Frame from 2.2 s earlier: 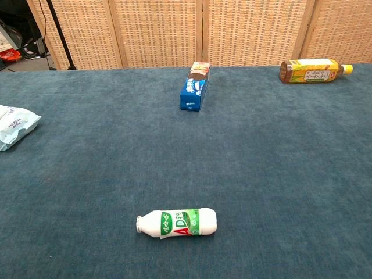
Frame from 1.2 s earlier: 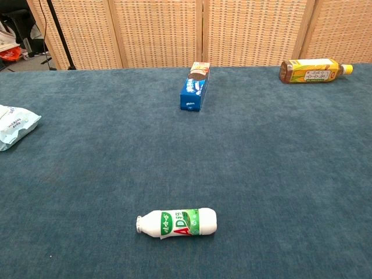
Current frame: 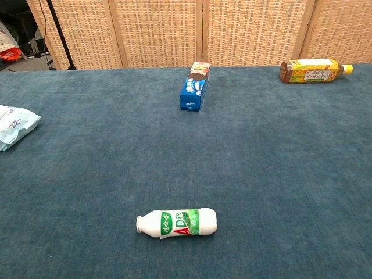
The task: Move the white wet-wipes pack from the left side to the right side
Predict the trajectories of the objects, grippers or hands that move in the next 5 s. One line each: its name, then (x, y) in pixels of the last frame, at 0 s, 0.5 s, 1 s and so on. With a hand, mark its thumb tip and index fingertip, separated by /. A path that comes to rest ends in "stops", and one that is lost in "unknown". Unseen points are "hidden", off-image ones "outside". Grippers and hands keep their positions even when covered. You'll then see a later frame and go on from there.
white and pale blue wet-wipes pack: (12, 126) (24, 129) (40, 132) (80, 141) (88, 144) (89, 144) (98, 146) (114, 150) (127, 155) (134, 156) (134, 156)
left robot hand: outside outside (0, 100)/(25, 90) (40, 94)/(74, 82) (38, 92)/(72, 79) (20, 104)/(51, 91) (55, 110)/(79, 97) (96, 107)/(114, 93) (124, 105)/(139, 90) (95, 79)/(115, 62) (42, 48)/(69, 27)

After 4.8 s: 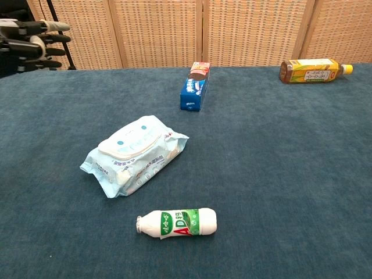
white and pale blue wet-wipes pack: (134, 156) (134, 156) (134, 156) (134, 156) (134, 156) (134, 156) (145, 154) (199, 143) (268, 140) (324, 143) (345, 142)
right robot hand: outside outside (355, 74)/(291, 16) (172, 74)/(115, 91) (97, 93)/(71, 109) (83, 126)/(73, 142) (104, 138)/(98, 156) (165, 119)/(159, 138) (231, 108)/(230, 128) (292, 97)/(294, 118) (342, 70)/(341, 90)

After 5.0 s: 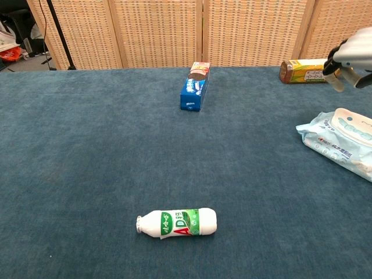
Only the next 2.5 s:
white and pale blue wet-wipes pack: (345, 142) (345, 142) (345, 142) (349, 139) (355, 133) (356, 130)
right robot hand: (342, 70)/(341, 90) (348, 78)/(335, 103) (348, 133)/(340, 148) (351, 132)/(346, 144) (362, 112)/(357, 125) (364, 101)/(356, 114)

